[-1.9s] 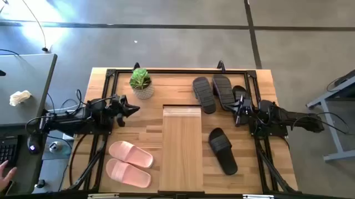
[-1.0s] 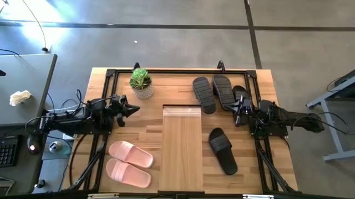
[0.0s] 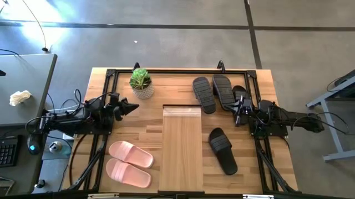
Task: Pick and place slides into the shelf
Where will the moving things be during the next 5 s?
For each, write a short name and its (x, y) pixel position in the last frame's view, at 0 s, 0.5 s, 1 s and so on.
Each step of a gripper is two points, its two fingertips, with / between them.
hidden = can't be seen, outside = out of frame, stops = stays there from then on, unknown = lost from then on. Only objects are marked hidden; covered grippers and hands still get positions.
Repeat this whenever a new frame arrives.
robot's left gripper: (139, 106)/(139, 106) (138, 105)/(138, 105) (138, 107)/(138, 107) (138, 107)/(138, 107) (138, 107)/(138, 107) (138, 107)/(138, 107) (136, 116)/(136, 116) (126, 114)/(126, 114) (119, 124)/(119, 124) (115, 138)/(115, 138) (114, 147)/(114, 147)
robot's right gripper: (223, 106)/(223, 106) (223, 106)/(223, 106) (223, 105)/(223, 105) (230, 96)/(230, 96) (242, 101)/(242, 101) (240, 107)/(239, 107) (237, 114)/(237, 114) stops

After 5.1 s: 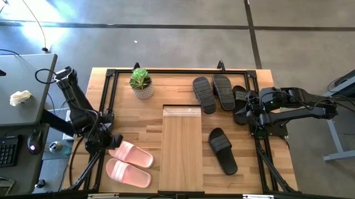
pink slide sandal: (131, 154) (131, 154) (131, 154) (131, 154) (133, 155) (136, 155) (139, 155) (140, 155) (141, 155) (142, 154) (143, 150)
robot's left gripper: (115, 149)/(115, 149) (113, 148)/(117, 149) (114, 145)/(120, 145) (116, 148)/(121, 149) (119, 153)/(124, 154) (125, 153)/(127, 154) (127, 152)/(127, 152) (123, 151)/(125, 152) (129, 156)/(133, 155) (131, 153)/(133, 153) (135, 149)/(135, 149)

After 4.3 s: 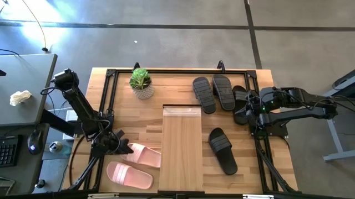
pink slide sandal: (142, 155) (143, 151) (143, 147) (143, 141) (138, 127) (138, 118) (153, 132) (181, 125) (204, 124) (214, 124) (209, 147)
robot's left gripper: (131, 154)/(134, 153) (133, 150)/(134, 150) (137, 143)/(137, 143) (133, 142)/(133, 142) (120, 124)/(120, 124) (122, 114)/(122, 114) (131, 130)/(131, 130) (173, 119)/(173, 119) (194, 119)/(194, 119) (199, 118)/(199, 118) (194, 145)/(194, 145)

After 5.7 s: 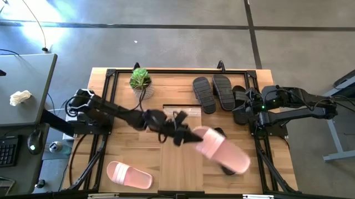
pink slide sandal: (220, 149) (216, 127) (193, 119) (179, 126) (178, 128) stops
robot's left gripper: (203, 139)/(203, 139) (200, 123)/(200, 123) (176, 118)/(176, 118) (163, 124)/(163, 124) (165, 126)/(165, 126) (168, 128)/(168, 128) (167, 128)/(168, 127) (166, 128)/(167, 127) (156, 128)/(157, 127) (131, 159)/(132, 160) (114, 168)/(116, 169)

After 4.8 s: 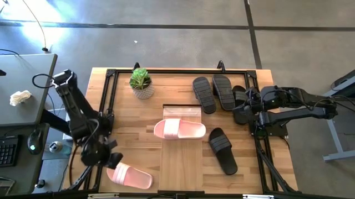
pink slide sandal: (129, 175) (129, 175) (129, 175) (129, 175) (129, 175) (129, 175) (129, 175) (134, 177) (139, 178) (143, 180) (145, 181)
robot's left gripper: (114, 168)/(116, 169) (112, 166)/(116, 167) (110, 164)/(118, 166) (112, 165)/(118, 167) (115, 170)/(118, 174) (114, 171)/(118, 175) (112, 173)/(116, 177) (115, 177)/(117, 182) (125, 176)/(127, 181) (130, 178)/(132, 182) (132, 181)/(132, 181)

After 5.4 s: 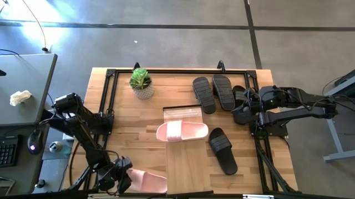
pink slide sandal: (145, 181) (145, 181) (146, 182) (146, 183) (144, 178) (139, 167) (142, 154) (157, 148) (170, 154) (173, 156) (175, 157)
robot's left gripper: (131, 181)/(132, 181) (129, 181)/(132, 184) (134, 182)/(137, 186) (135, 180)/(137, 182) (135, 182)/(136, 182) (129, 171)/(129, 171) (122, 153)/(122, 153) (145, 148)/(145, 148) (154, 154)/(154, 154) (162, 157)/(162, 157) (164, 153)/(164, 153)
robot's right gripper: (230, 113)/(230, 113) (230, 113)/(230, 113) (230, 113)/(230, 113) (230, 113)/(230, 113) (230, 112)/(230, 112) (230, 110)/(230, 110) (231, 122)/(231, 122) (220, 153)/(220, 153) (209, 171)/(209, 171) (204, 170)/(204, 170) (203, 168)/(203, 168)

